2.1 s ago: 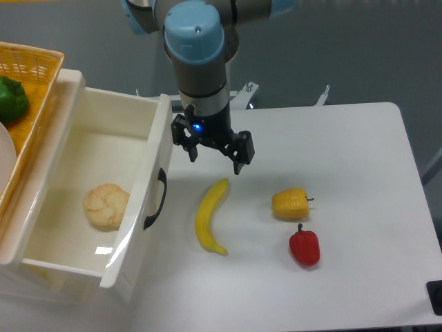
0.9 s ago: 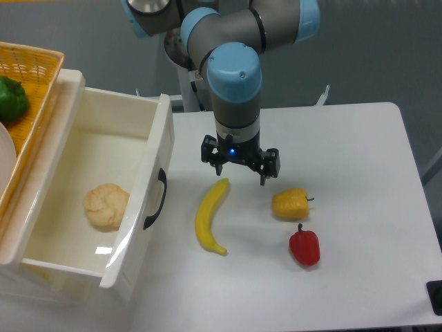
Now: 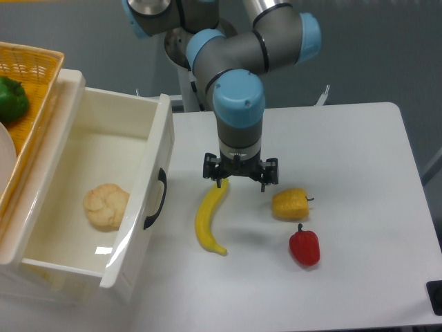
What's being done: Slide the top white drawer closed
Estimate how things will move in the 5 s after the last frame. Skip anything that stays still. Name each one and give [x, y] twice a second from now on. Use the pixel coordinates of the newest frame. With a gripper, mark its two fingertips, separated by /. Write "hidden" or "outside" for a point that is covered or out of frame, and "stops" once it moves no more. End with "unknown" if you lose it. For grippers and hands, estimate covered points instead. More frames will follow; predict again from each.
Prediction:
white drawer with black handle: [99, 190] [99, 190] [99, 190] [99, 190] [98, 189] [96, 189] [89, 188] [81, 186] [73, 185] [62, 182] [53, 180]
round bread roll: [107, 205] [107, 205] [107, 205] [107, 205] [106, 205] [105, 205] [97, 204] [89, 203] [80, 201] [69, 200] [59, 198]
gripper: [262, 188]/[222, 185] [241, 201]/[202, 197] [236, 206]/[198, 202] [228, 212]/[189, 208] [224, 215]/[185, 209] [219, 215]/[180, 209] [211, 216]/[172, 208] [201, 216]/[162, 208] [193, 216]/[154, 206] [180, 215]/[141, 204] [170, 214]/[131, 201]

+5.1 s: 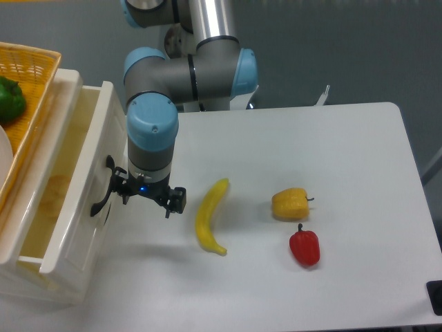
white drawer with black handle: [50, 180] [42, 178] [38, 177] [36, 177] [34, 177] stops
gripper: [168, 214]/[129, 201] [159, 213]/[120, 199] [153, 212]/[115, 198] [153, 211]/[115, 197] [149, 210]/[111, 195] [146, 209]/[108, 194] [146, 209]/[108, 194] [157, 210]/[118, 196] [186, 211]/[147, 200] [228, 209]/[190, 194] [276, 199]/[239, 183]

